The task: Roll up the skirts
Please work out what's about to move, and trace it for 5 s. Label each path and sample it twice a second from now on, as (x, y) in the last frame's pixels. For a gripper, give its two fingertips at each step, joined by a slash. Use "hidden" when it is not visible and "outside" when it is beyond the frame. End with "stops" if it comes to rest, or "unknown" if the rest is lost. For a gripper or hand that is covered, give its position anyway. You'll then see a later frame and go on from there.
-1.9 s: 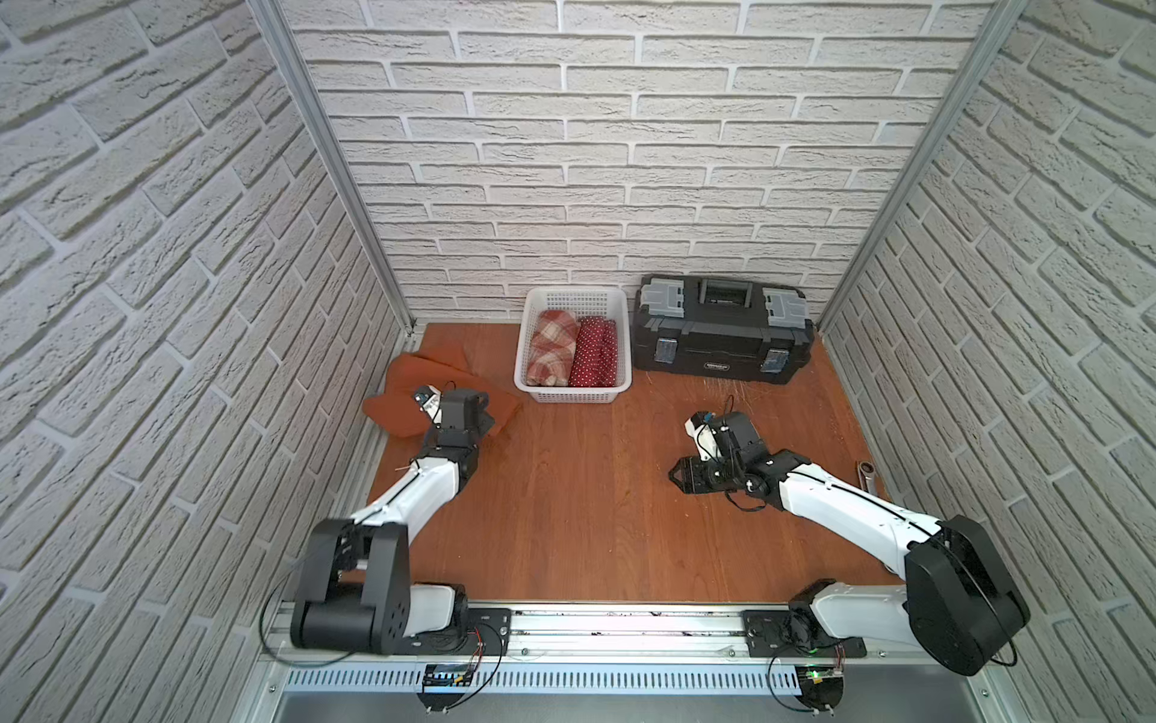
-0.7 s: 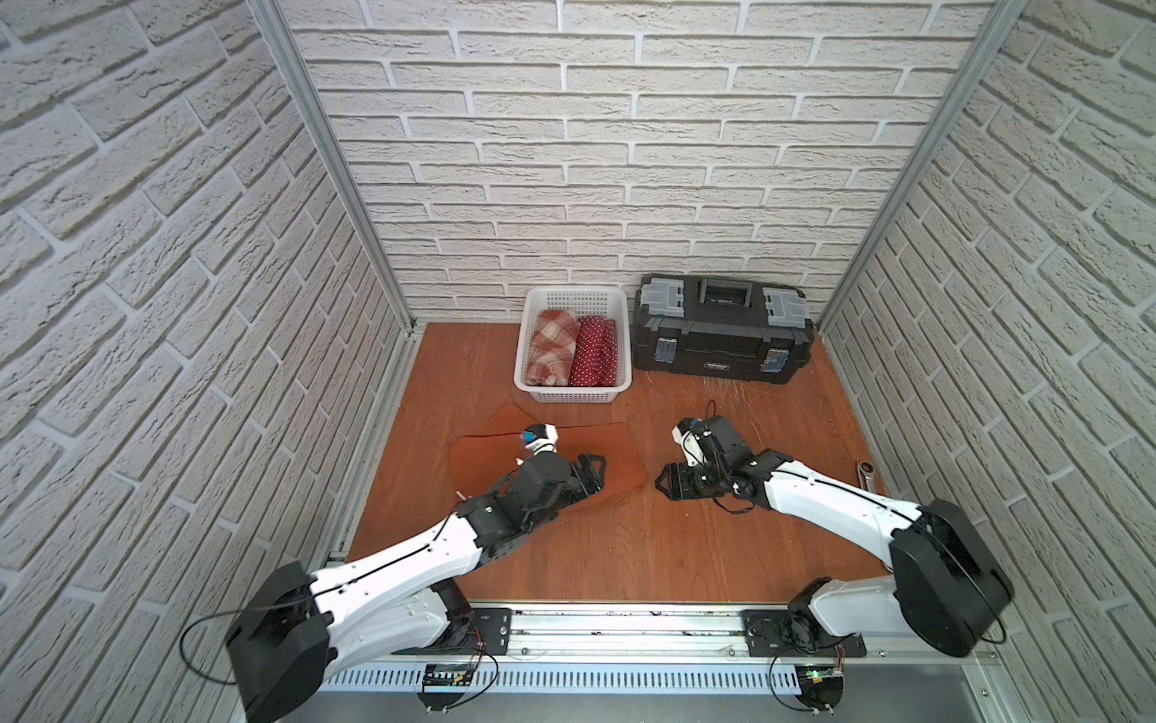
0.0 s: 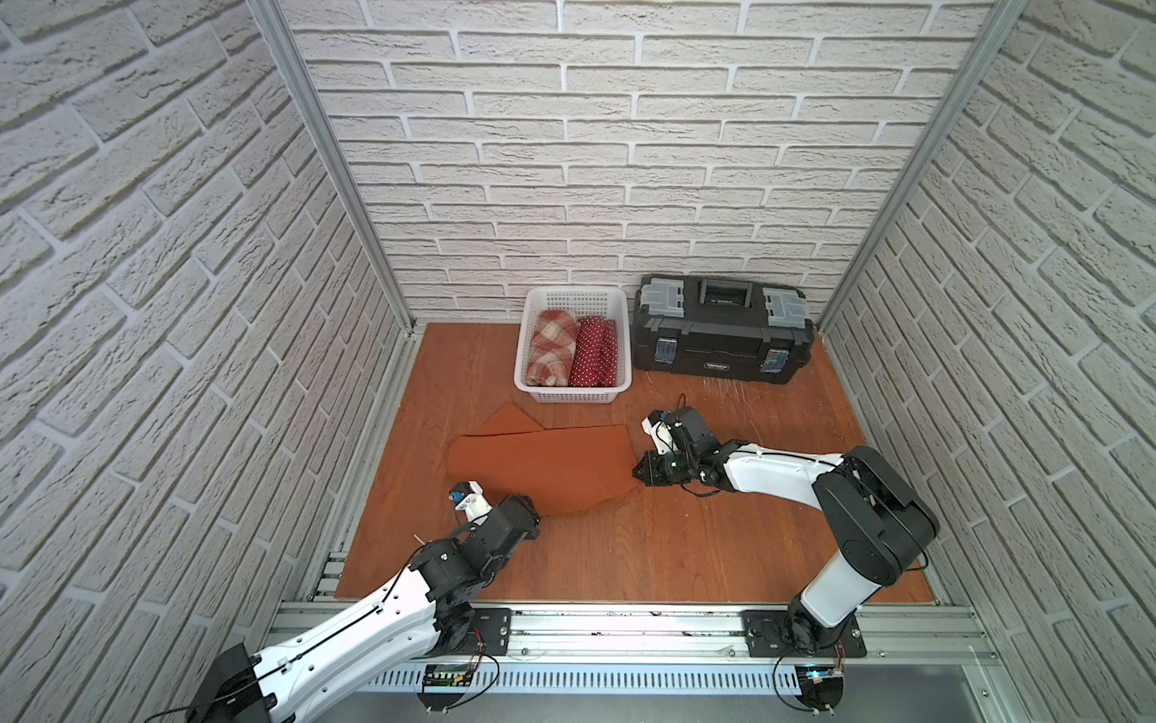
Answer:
rust-orange skirt: (542, 465) (602, 478) (637, 494) (644, 496) (646, 501) (650, 518) (637, 513) (621, 485) stops
robot's left gripper: (500, 527)/(528, 500) (511, 503)/(543, 480) (533, 516)/(567, 496) (570, 488)/(571, 487) (566, 468)/(567, 467) (574, 500)/(575, 500) (547, 472)/(548, 472) (548, 440)/(550, 439) (575, 440)/(577, 440) (554, 425)/(555, 424) (550, 424)/(551, 424)
robot's right gripper: (632, 474)/(635, 474) (692, 481)/(692, 481) (729, 505)/(730, 505) (727, 504)/(728, 504) (732, 502)/(733, 502) (735, 515)/(736, 515) (744, 492)/(745, 492) (712, 444)/(712, 444) (714, 445)/(715, 445) (681, 442)/(712, 447) (679, 451)/(717, 446)

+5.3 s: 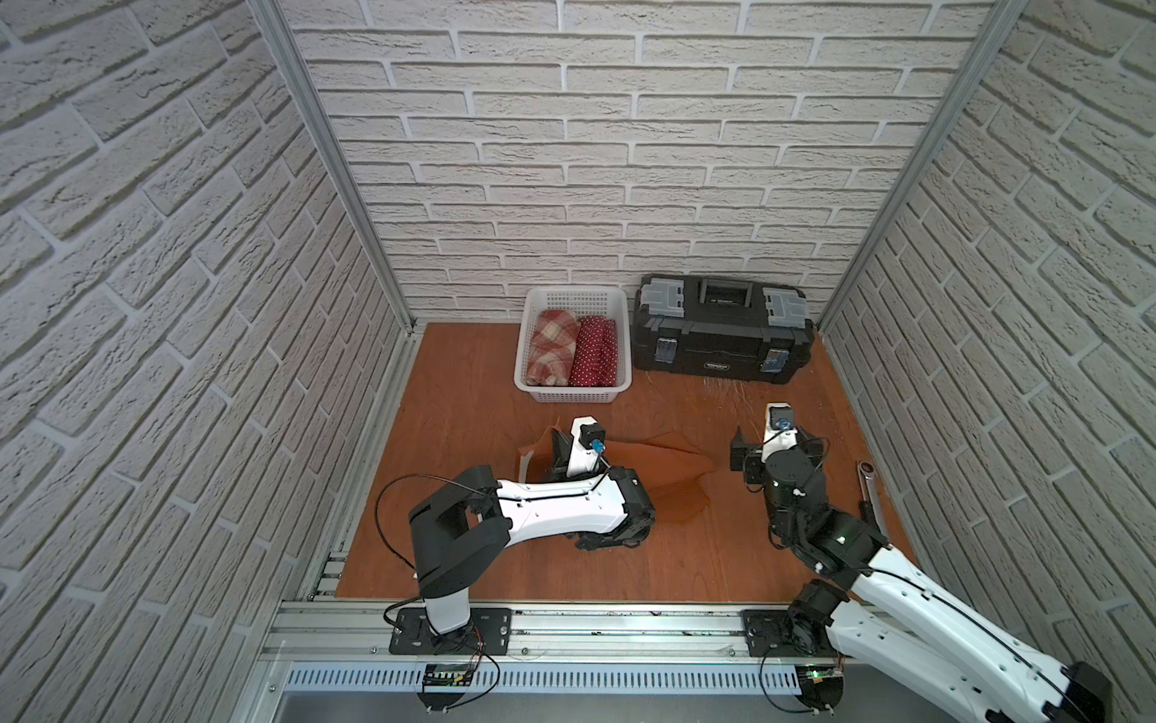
robot's left gripper: (553, 431)/(554, 431) (539, 436)/(540, 436) (542, 439)/(543, 439) (544, 442)/(546, 442) (556, 435)/(557, 435) (526, 408)/(527, 409) (515, 399)/(521, 398) (513, 400)/(538, 399) (482, 451)/(507, 441) (498, 478)/(520, 469) (516, 453)/(517, 453)
robot's right gripper: (739, 430)/(793, 429) (728, 431)/(772, 425) (735, 426)/(778, 424) (734, 419)/(777, 418) (734, 420)/(777, 420) (733, 421)/(776, 420) (733, 421)/(776, 420) (735, 415)/(780, 415) (710, 434)/(734, 438) (663, 459)/(684, 456) (669, 459)/(670, 459)

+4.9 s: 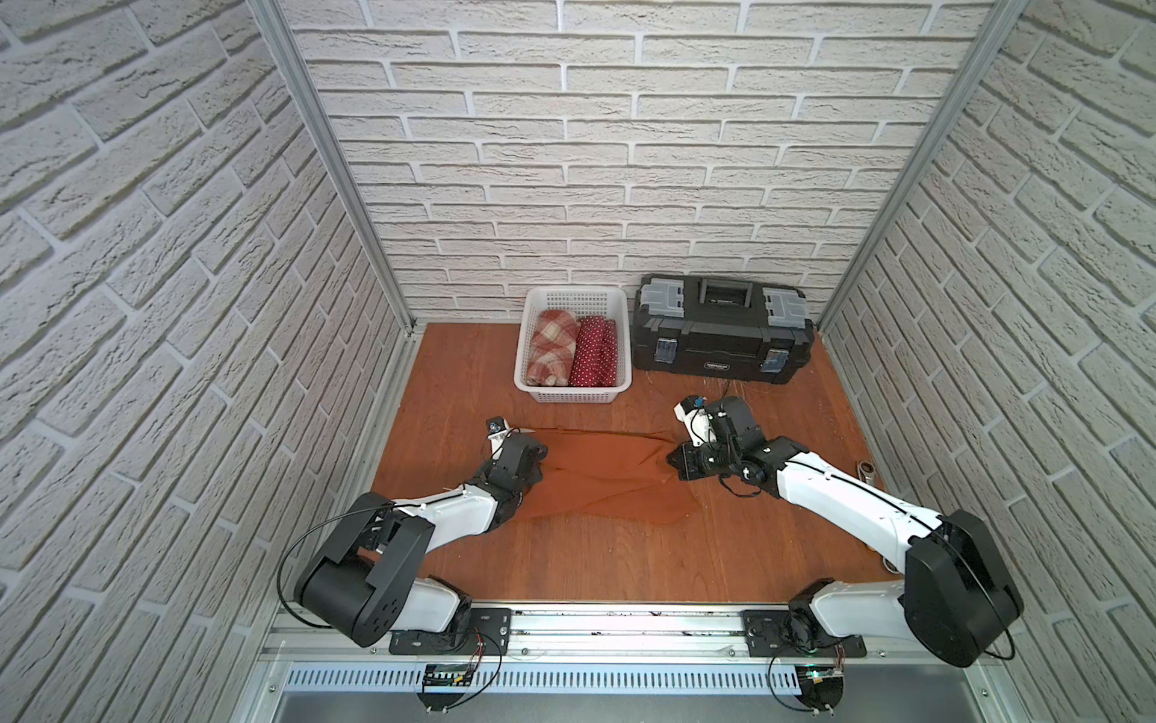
rust-orange skirt: (601, 475) (603, 474) (607, 477) (612, 477) (624, 468) (633, 483) (634, 498) (622, 476) (618, 474) stops
robot's left gripper: (516, 458)/(518, 457) (499, 446)/(526, 437) (515, 431)/(542, 422) (538, 422)/(539, 422) (534, 385)/(535, 385) (551, 422)/(552, 423) (538, 387)/(539, 387) (541, 383)/(545, 383) (501, 398)/(546, 390) (517, 514)/(564, 508) (509, 537)/(527, 531)
robot's right gripper: (667, 461)/(667, 460) (675, 458)/(676, 458) (674, 463)/(675, 463) (682, 467)/(683, 467) (709, 440)/(709, 439) (749, 487)/(749, 486) (720, 446)/(721, 446) (691, 405)/(692, 405) (687, 412)/(717, 414) (703, 503)/(734, 505) (708, 500)/(711, 500)

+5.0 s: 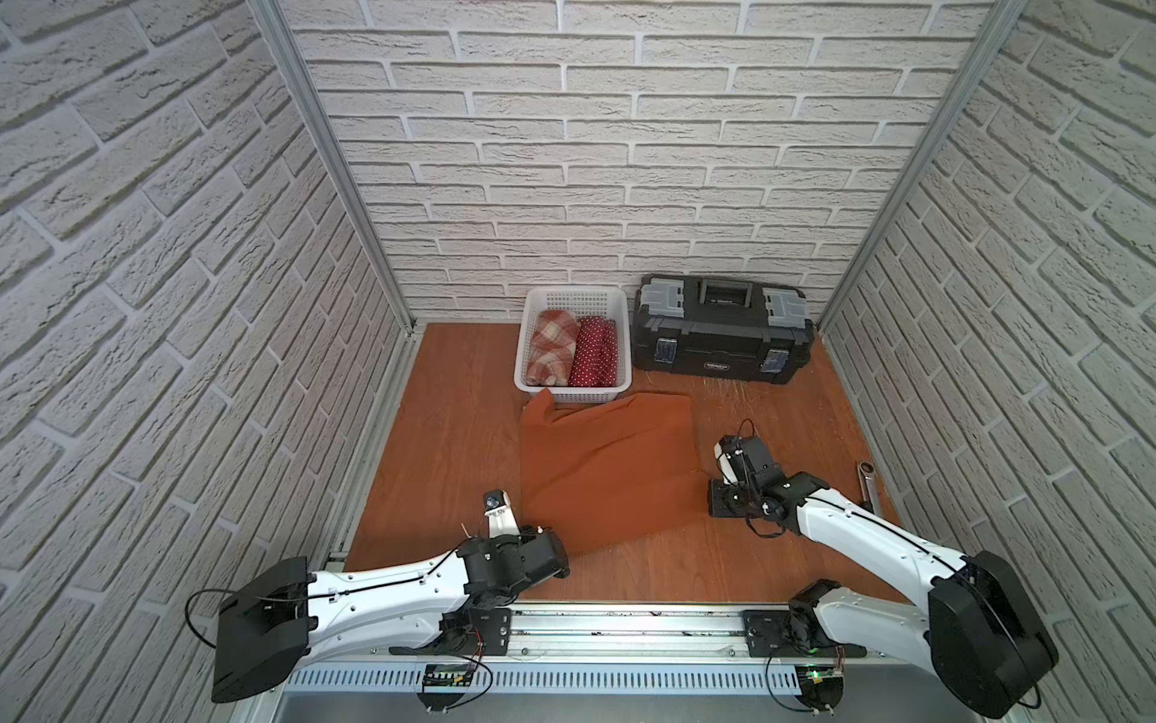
rust-orange skirt: (612, 472) (612, 470) (618, 452) (618, 445) (616, 445) (612, 445) (619, 441) (625, 453) (628, 489) (623, 507) (618, 512)
robot's left gripper: (510, 537)/(530, 530) (546, 532)/(546, 532) (547, 462)/(549, 462) (538, 432)/(545, 429) (518, 430)/(549, 418) (513, 485)/(547, 470) (539, 456)/(554, 447) (548, 414)/(549, 413) (568, 469)/(569, 469) (538, 480)/(580, 472) (521, 449)/(555, 436)
robot's right gripper: (707, 499)/(710, 500) (707, 494)/(709, 494) (692, 449)/(693, 449) (668, 433)/(687, 436) (683, 449)/(708, 452) (679, 459)/(680, 459) (682, 455)/(683, 455) (697, 449)/(697, 449) (709, 530)/(721, 532) (704, 509)/(727, 517) (697, 485)/(710, 488)

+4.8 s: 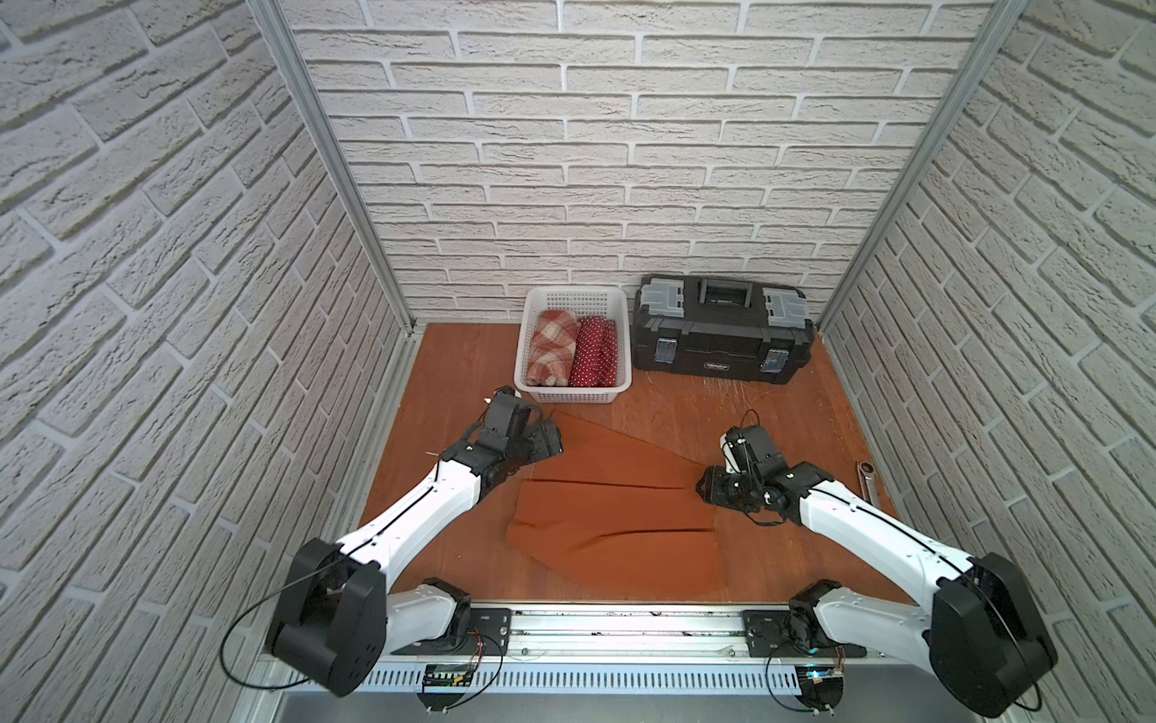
rust-orange skirt: (618, 512) (618, 512) (618, 512) (618, 512) (626, 508) (649, 497) (663, 495) stops
white basket with rolled skirts: (574, 345) (574, 345) (574, 345) (574, 345) (574, 345) (574, 345) (574, 345) (575, 345) (576, 345) (546, 353) (478, 359)
robot's left gripper: (518, 446)/(558, 433) (537, 446)/(561, 438) (558, 442)/(559, 442) (558, 432)/(559, 432) (558, 429)/(559, 429) (575, 403)/(576, 403) (596, 374)/(617, 376) (496, 329)/(524, 320) (523, 349)/(529, 348) (483, 356)/(488, 356) (398, 382)/(440, 376)
robot's right gripper: (697, 488)/(717, 493) (701, 480)/(711, 482) (706, 481)/(707, 481) (705, 475)/(726, 481) (720, 473)/(720, 473) (752, 454)/(752, 455) (763, 424)/(777, 432) (753, 418)/(769, 426) (748, 417)/(763, 425) (744, 415)/(759, 423) (735, 413)/(751, 422)

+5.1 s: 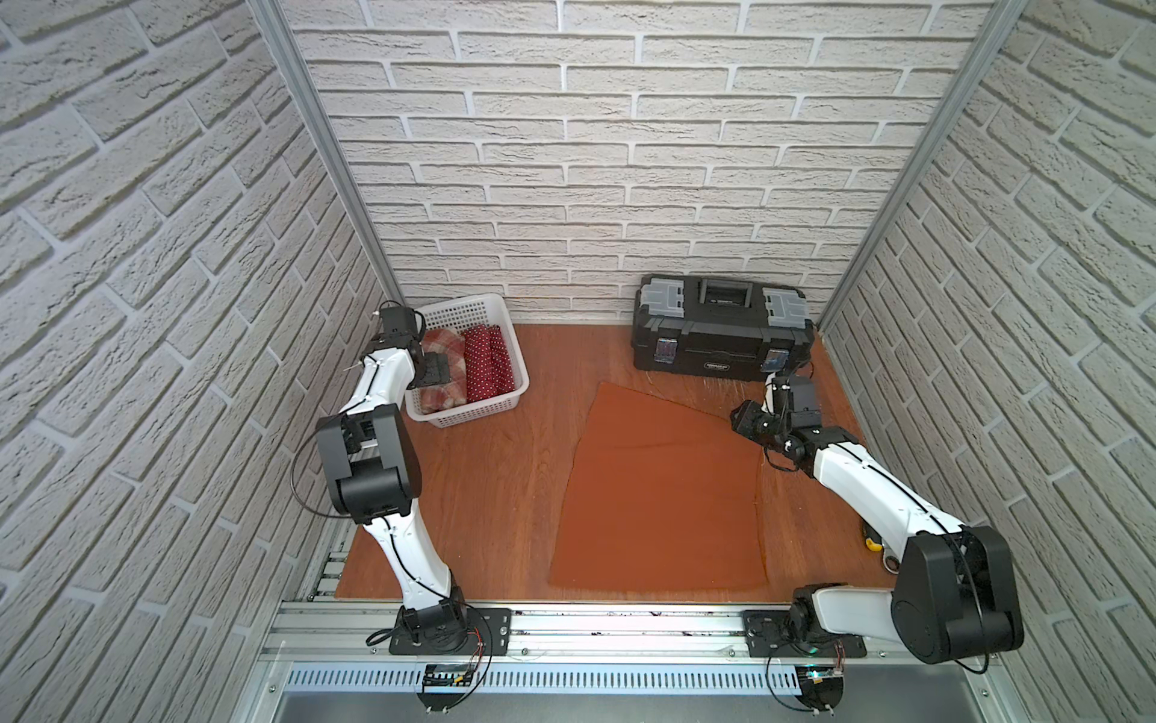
rust-orange skirt: (661, 493) (661, 493) (661, 493) (637, 483) (630, 481) (630, 481) (630, 481) (630, 481) (630, 479) (630, 478) (633, 463)
robot's left gripper: (398, 379)/(441, 372) (568, 381)/(569, 381) (596, 428)/(597, 428) (562, 424)/(562, 424) (563, 403)/(581, 401) (525, 455)/(549, 449) (529, 560)/(542, 553) (536, 576)/(554, 559) (539, 577)/(546, 571) (545, 569)/(546, 568) (554, 531)/(555, 531)
robot's right gripper: (730, 414)/(747, 422) (723, 448)/(723, 448) (720, 467)/(720, 467) (680, 445)/(680, 445) (682, 444)/(683, 445) (708, 452)/(726, 455) (732, 532)/(754, 538) (729, 540)/(752, 547) (730, 541)/(752, 549) (735, 537)/(735, 538) (736, 517)/(737, 517)

